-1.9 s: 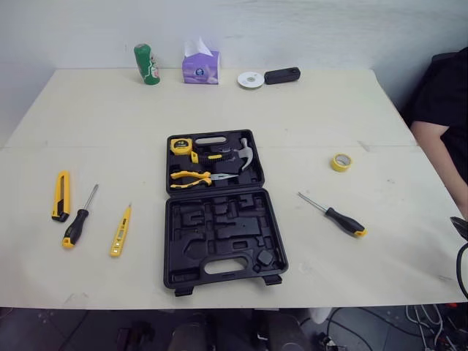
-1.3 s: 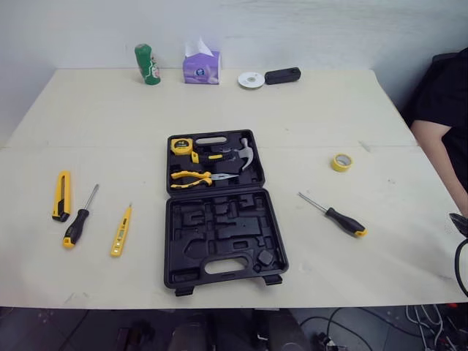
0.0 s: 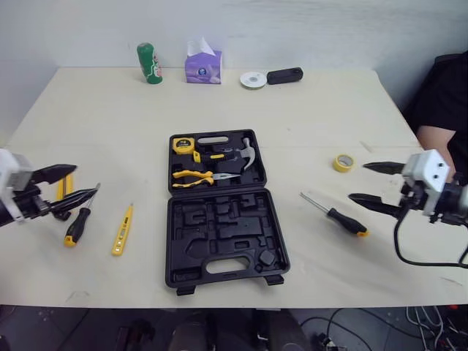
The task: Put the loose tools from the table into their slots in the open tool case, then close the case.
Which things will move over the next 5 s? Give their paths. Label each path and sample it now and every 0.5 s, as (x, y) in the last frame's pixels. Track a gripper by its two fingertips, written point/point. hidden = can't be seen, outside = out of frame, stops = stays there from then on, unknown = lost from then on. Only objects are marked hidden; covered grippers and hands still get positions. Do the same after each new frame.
black plastic tool case: (221, 211) (227, 210) (229, 210) (232, 218) (235, 225) (236, 230) (237, 235) stops
black and yellow flathead screwdriver: (79, 221) (86, 215) (86, 215) (86, 215) (86, 215) (86, 215) (86, 215) (86, 215) (85, 217) stops
left gripper: (77, 167)/(98, 189) (161, 197)/(162, 200) (178, 194)/(178, 197) (183, 198)/(183, 201) (189, 203)/(188, 206) (188, 208)/(187, 211) (187, 213)/(186, 216) (130, 190)/(136, 203) outside outside outside
right gripper: (363, 166)/(348, 196) (297, 184)/(296, 188) (279, 185)/(278, 189) (282, 197)/(282, 201) (285, 210)/(285, 213) (285, 212)/(286, 215) (285, 214)/(286, 217) (344, 194)/(340, 209) outside outside (467, 203)/(450, 220)

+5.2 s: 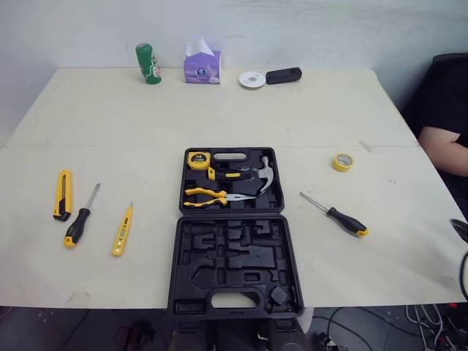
black and yellow flathead screwdriver: (83, 218) (83, 218) (83, 218) (84, 218) (86, 216) (100, 213) (163, 205) (225, 198) (235, 205) (231, 216) (228, 225)
black and yellow Phillips screwdriver: (340, 219) (340, 219) (342, 219) (344, 220) (344, 220) (344, 220) (344, 220) (344, 220) (347, 221) (350, 222) (352, 223)
left gripper: outside (15, 216)/(45, 225) (50, 216)/(78, 224) (78, 217)/(104, 224) (81, 221)/(99, 226) (95, 221)/(105, 227) (154, 208)/(161, 219) (212, 195)/(216, 212) (224, 201)/(226, 216) (223, 212)/(223, 223) (223, 221)/(222, 228)
right gripper: (467, 203)/(450, 220) (382, 159)/(358, 188) (319, 164)/(307, 206) (269, 169)/(266, 221) (269, 174)/(267, 226) (271, 179)/(270, 230) (283, 184)/(280, 233) (295, 189)/(290, 235) (300, 195)/(295, 240) (303, 202)/(299, 246) (305, 207)/(302, 250)

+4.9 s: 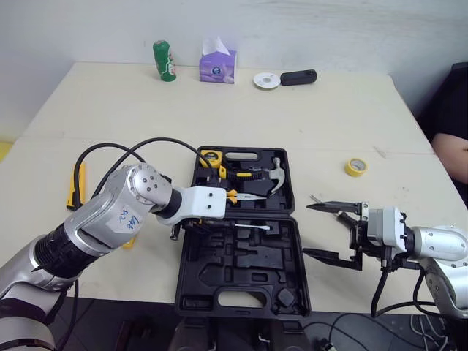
left gripper: (223, 221)/(222, 228) (224, 221)/(222, 228) (225, 221)/(223, 229) (226, 221)/(224, 230) (231, 221)/(228, 233) (234, 215)/(232, 223) (237, 219)/(236, 222) (237, 223)/(236, 226) (238, 225)/(237, 228) (238, 230)/(237, 233) (218, 205)/(217, 210)
right gripper: (306, 207)/(302, 250) (305, 205)/(300, 249) (304, 204)/(299, 247) (303, 202)/(297, 245) (302, 200)/(295, 243) (307, 201)/(300, 242) (311, 203)/(304, 243) (312, 203)/(304, 243) (314, 200)/(303, 241) (314, 200)/(303, 240) (321, 197)/(310, 237)

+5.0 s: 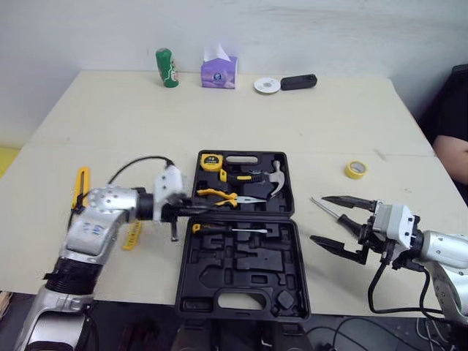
black and yellow Phillips screwdriver: (349, 224) (349, 224) (349, 224) (349, 224) (349, 224) (349, 224) (349, 224) (349, 224) (350, 223) (341, 216) (331, 207)
left gripper: (218, 205)/(217, 210) (94, 199)/(115, 210) (25, 204)/(53, 217) (9, 208)/(33, 221) (53, 183)/(81, 201) (116, 172)/(137, 201) (214, 203)/(218, 249) (234, 217)/(233, 265) (234, 218)/(233, 267) (228, 213)/(228, 261) (220, 206)/(221, 254)
right gripper: (321, 197)/(310, 237) (420, 216)/(390, 243) outside outside (443, 211)/(405, 229) (407, 205)/(378, 229) (375, 213)/(360, 241) (363, 220)/(350, 245) (360, 222)/(352, 236) (350, 215)/(345, 228) (339, 205)/(335, 220)

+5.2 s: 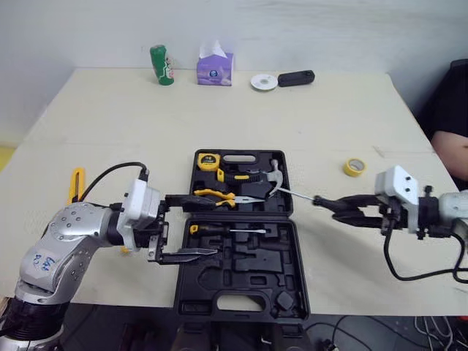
black and yellow Phillips screwdriver: (326, 203) (280, 224) (254, 238) (258, 240) (258, 242) (257, 241) (259, 238) stops
left gripper: (216, 203)/(219, 251) (193, 219)/(198, 263) (179, 228)/(184, 270) (178, 229)/(183, 270) (178, 229)/(182, 270) (179, 230)/(183, 270) (181, 232)/(185, 273) (182, 228)/(187, 269) (184, 223)/(189, 263) stops
right gripper: (334, 201)/(331, 216) (285, 221)/(283, 233) (257, 234)/(256, 244) (261, 236)/(260, 246) (262, 237)/(262, 247) (264, 235)/(263, 252) (271, 227)/(270, 263) (266, 226)/(265, 255) (257, 228)/(257, 243) (250, 229)/(250, 234) (247, 231)/(247, 235)

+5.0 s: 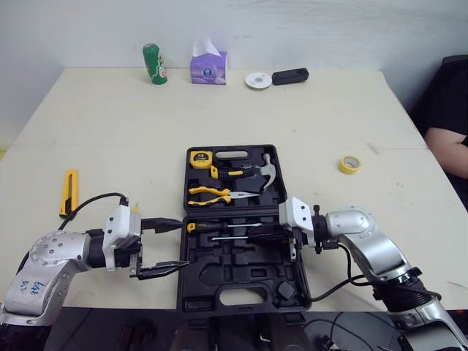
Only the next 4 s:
left gripper: (185, 224)/(189, 263) (181, 224)/(187, 263) (172, 215)/(181, 251) (85, 202)/(102, 225) (0, 192)/(25, 202) outside outside outside (115, 224)/(148, 234)
right gripper: (247, 231)/(247, 235) (243, 230)/(244, 234) (248, 230)/(248, 234) (345, 198)/(329, 215) (440, 165)/(408, 195) outside (455, 183)/(440, 205) (389, 177)/(380, 208) (323, 170)/(319, 212)

